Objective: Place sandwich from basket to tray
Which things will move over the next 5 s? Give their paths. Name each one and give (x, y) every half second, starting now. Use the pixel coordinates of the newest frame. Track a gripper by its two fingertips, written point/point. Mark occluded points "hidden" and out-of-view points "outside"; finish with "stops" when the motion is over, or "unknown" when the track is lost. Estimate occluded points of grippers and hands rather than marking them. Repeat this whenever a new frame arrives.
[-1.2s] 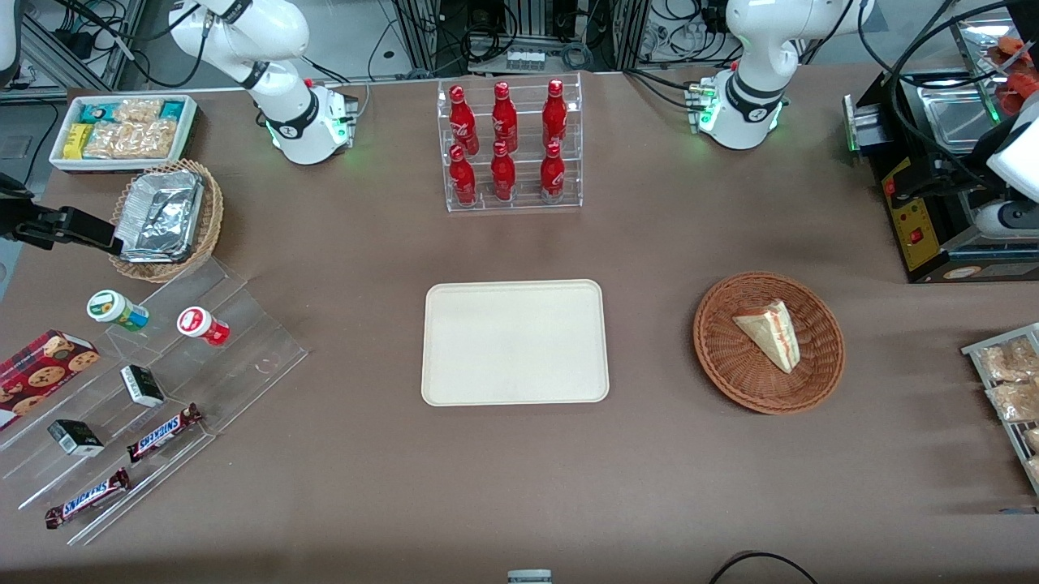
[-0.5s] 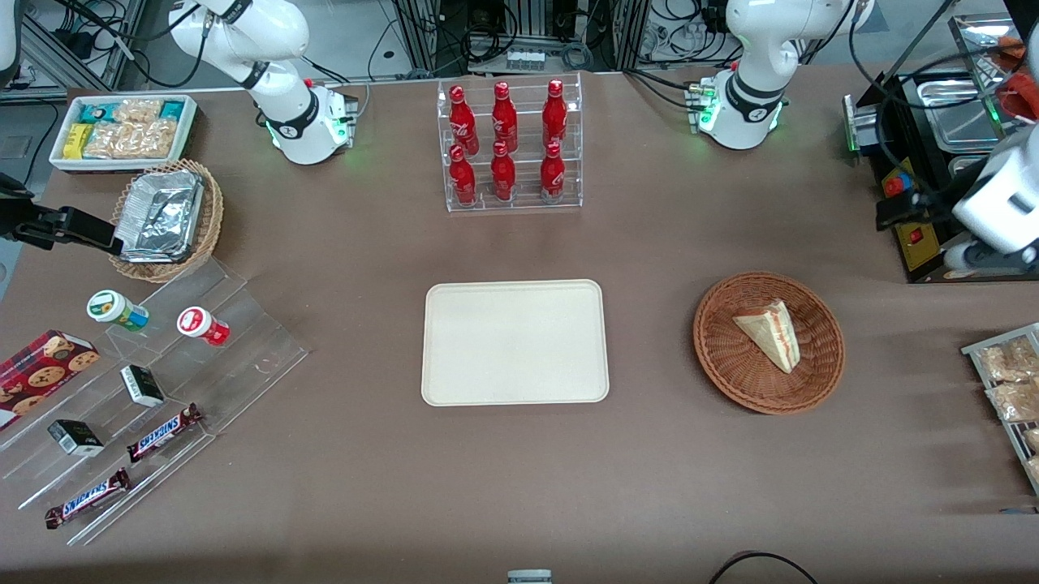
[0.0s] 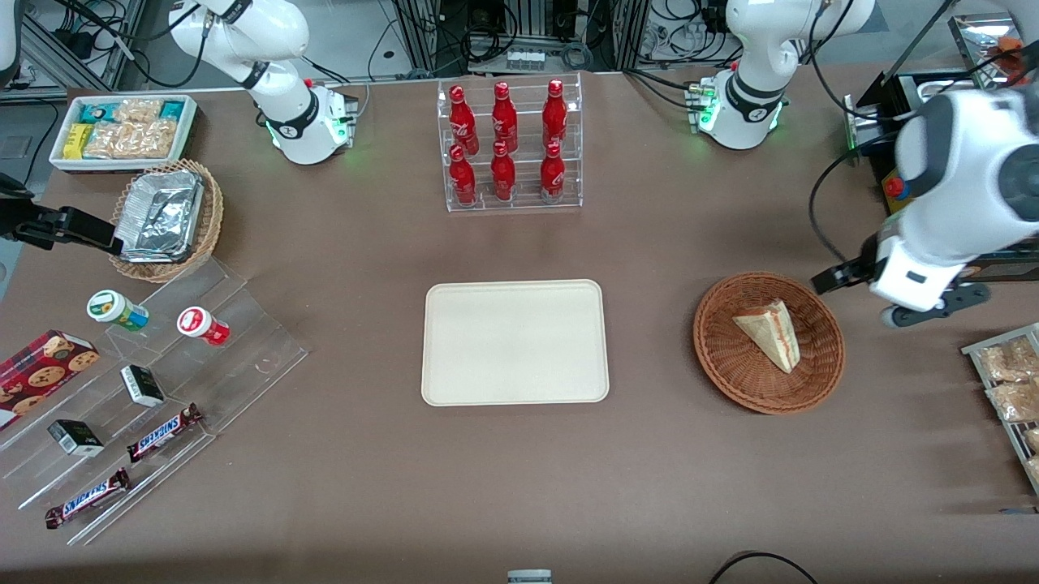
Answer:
triangular sandwich: (771, 333) (771, 333) (771, 333) (772, 331) (773, 330) (716, 326) (628, 320) (540, 315) (521, 328) stops
gripper: (822, 287)/(874, 270) (785, 310)/(822, 284) (762, 326)/(796, 300) (754, 331)/(786, 307) (764, 325)/(775, 317) (734, 290)/(741, 286) (615, 273)/(622, 271) (534, 284)/(542, 283) (518, 303)/(525, 303) (515, 311)/(521, 311) (503, 315)/(536, 314)

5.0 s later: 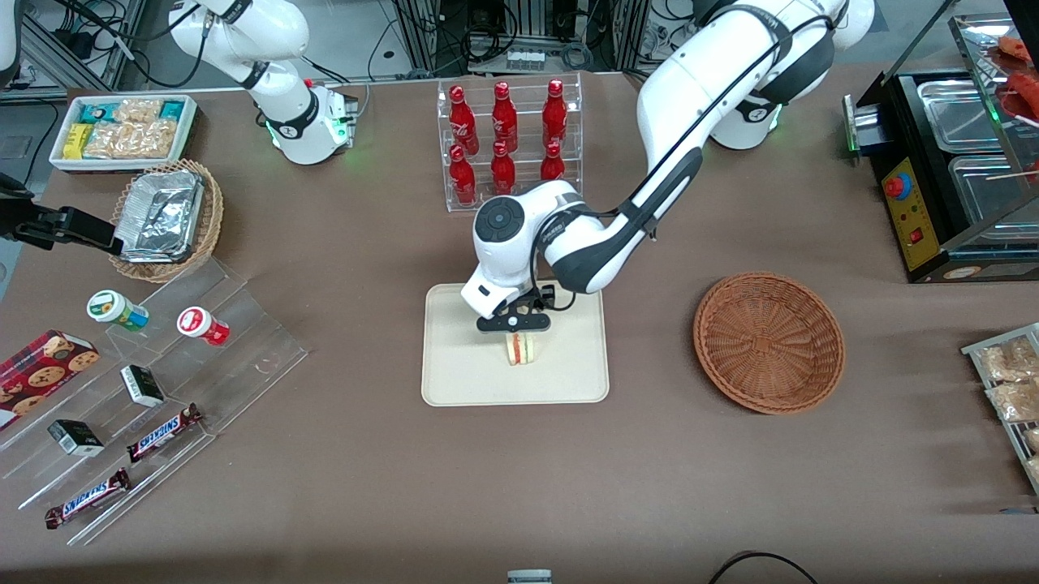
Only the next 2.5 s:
gripper: (503, 315)/(537, 313) (538, 296)/(588, 283) (656, 269)/(713, 254) (817, 237)/(883, 233) (904, 224)/(970, 224) (893, 220)/(960, 221)

